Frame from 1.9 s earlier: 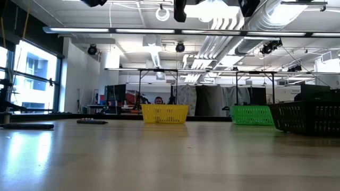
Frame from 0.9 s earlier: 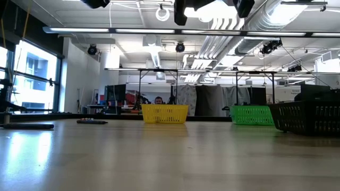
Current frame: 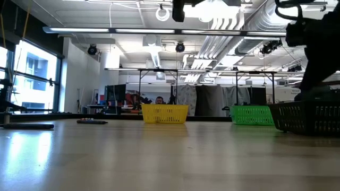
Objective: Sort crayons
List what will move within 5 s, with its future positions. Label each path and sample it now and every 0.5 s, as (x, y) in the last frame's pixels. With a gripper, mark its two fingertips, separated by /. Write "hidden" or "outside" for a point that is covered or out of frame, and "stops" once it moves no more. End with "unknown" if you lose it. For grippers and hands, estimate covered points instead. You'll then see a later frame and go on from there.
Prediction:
dark crayon: (27, 126) (27, 126) (27, 126) (27, 126) (27, 126) (27, 126) (27, 127) (86, 104) (165, 73) (170, 70) (164, 85)
robot's left gripper: outside outside (62, 59)/(62, 53) (23, 101)/(16, 104) (37, 121)/(31, 124) (35, 127)/(28, 130) (24, 135)/(21, 136) (61, 123)/(61, 123) (176, 63)/(176, 63) (172, 66)/(172, 66) (167, 84)/(167, 84)
robot's right gripper: (304, 90)/(304, 90) (307, 92)/(308, 97) (283, 51)/(282, 61) (260, 36)/(260, 47) (259, 37)/(259, 48) (259, 38)/(259, 48) (259, 38)/(259, 48) (259, 39)/(259, 48) (243, 53)/(245, 59) (211, 61)/(214, 65) (208, 52)/(210, 58)

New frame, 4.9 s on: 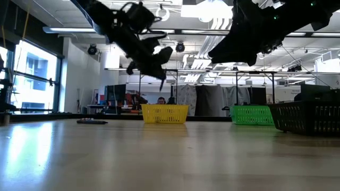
dark crayon: (163, 80) (169, 103) hidden hidden hidden hidden hidden hidden hidden hidden hidden
dark crayon: (92, 122) (92, 122) (92, 122) (92, 122) (92, 122) (92, 122) (92, 119) (93, 113) (95, 106) (168, 64) (168, 93)
robot's left gripper: (165, 78)/(165, 78) (174, 98)/(174, 98) (180, 94)/(182, 93) (143, 75)/(145, 73) (92, 91)/(92, 91) (87, 114)/(85, 115) (88, 123)/(87, 124) (82, 126)/(82, 126) (93, 106)/(93, 106) (167, 68)/(167, 68) (167, 96)/(167, 96)
robot's right gripper: (209, 55)/(212, 61) (206, 47)/(208, 54) (209, 55)/(211, 60) (211, 61)/(213, 65) (210, 68)/(213, 71) stops

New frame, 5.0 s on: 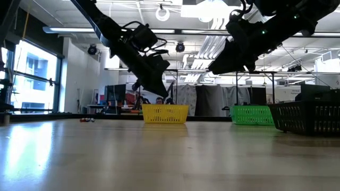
robot's left gripper: (167, 96)/(167, 96) (164, 93)/(167, 91) (105, 49)/(107, 44) outside outside outside outside outside outside outside outside

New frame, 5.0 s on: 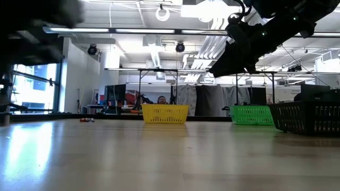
dark gray crayon: hidden (162, 70) (173, 35) (181, 11) (183, 9) (185, 10) (186, 11) (186, 17) (193, 21) (214, 40) (239, 79)
robot's left gripper: outside (151, 75)/(151, 75) (183, 23)/(183, 23) (181, 1)/(181, 1) outside outside outside outside outside (185, 5)/(185, 5) outside
robot's right gripper: (210, 72)/(214, 75) (209, 51)/(211, 57) (214, 30)/(216, 37) (203, 4)/(206, 13) (187, 6)/(192, 16) (185, 9)/(190, 19) (174, 22)/(180, 31) (176, 24)/(178, 27) (177, 25)/(177, 25) (211, 49)/(211, 49) (246, 97)/(246, 97)

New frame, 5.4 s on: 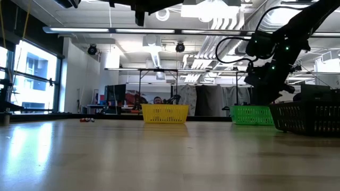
dark gray crayon: (259, 110) (260, 115) (260, 119) stops
robot's left gripper: outside outside (183, 7)/(183, 7) (131, 76)/(132, 76) (76, 101)/(74, 100) outside outside outside outside outside outside
robot's right gripper: (257, 110)/(257, 110) (256, 110)/(257, 110) (248, 99)/(252, 101) (230, 67)/(232, 70) (225, 51)/(227, 57) (225, 48)/(227, 53) (224, 46)/(225, 52) (223, 46)/(225, 52) (223, 46)/(225, 52) (224, 47)/(226, 52) (238, 61)/(240, 65)

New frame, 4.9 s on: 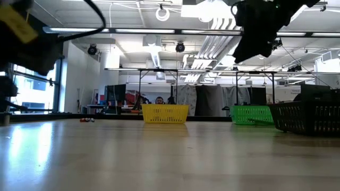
orange-red crayon: hidden hidden (179, 57) (181, 52) (184, 44) (186, 38) (186, 40) (209, 54) (273, 78) hidden hidden
robot's left gripper: outside (103, 122)/(103, 122) (175, 69)/(175, 69) (184, 46)/(184, 46) (187, 40)/(187, 40) (188, 34)/(188, 34) (188, 34)/(188, 34) (188, 34)/(189, 32) (185, 46)/(188, 42) (184, 49)/(187, 45) (144, 78)/(146, 75)
robot's right gripper: (234, 57)/(236, 62) (251, 71)/(252, 74) (221, 57)/(221, 63) (215, 34)/(213, 44) (193, 20)/(193, 33) (185, 23)/(186, 35) (183, 31)/(183, 32) (193, 51)/(193, 52) (257, 74)/(257, 74) (297, 98)/(298, 99) (289, 79)/(292, 84)

